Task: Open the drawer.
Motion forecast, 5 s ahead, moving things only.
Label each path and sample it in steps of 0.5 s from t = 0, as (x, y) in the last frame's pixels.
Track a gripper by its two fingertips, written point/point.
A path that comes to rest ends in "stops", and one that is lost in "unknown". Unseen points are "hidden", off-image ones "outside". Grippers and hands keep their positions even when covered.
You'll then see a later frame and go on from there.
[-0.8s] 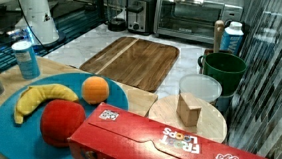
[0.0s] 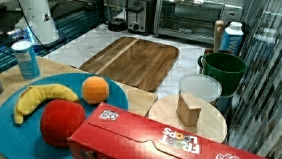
black robot gripper: outside outside (123, 23)/(140, 18) (109, 38)/(128, 32) (96, 53)/(115, 45) (101, 68)/(120, 59) (103, 79)/(120, 69) (99, 82)/(116, 73) (101, 84)/(119, 76) (103, 85)/(121, 78) (109, 80)/(127, 74)

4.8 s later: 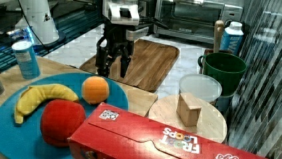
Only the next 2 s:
black robot gripper: (104, 85)/(123, 78) (117, 73)/(133, 67) (130, 61)/(143, 57) (136, 55)/(148, 51) (137, 53)/(149, 49)

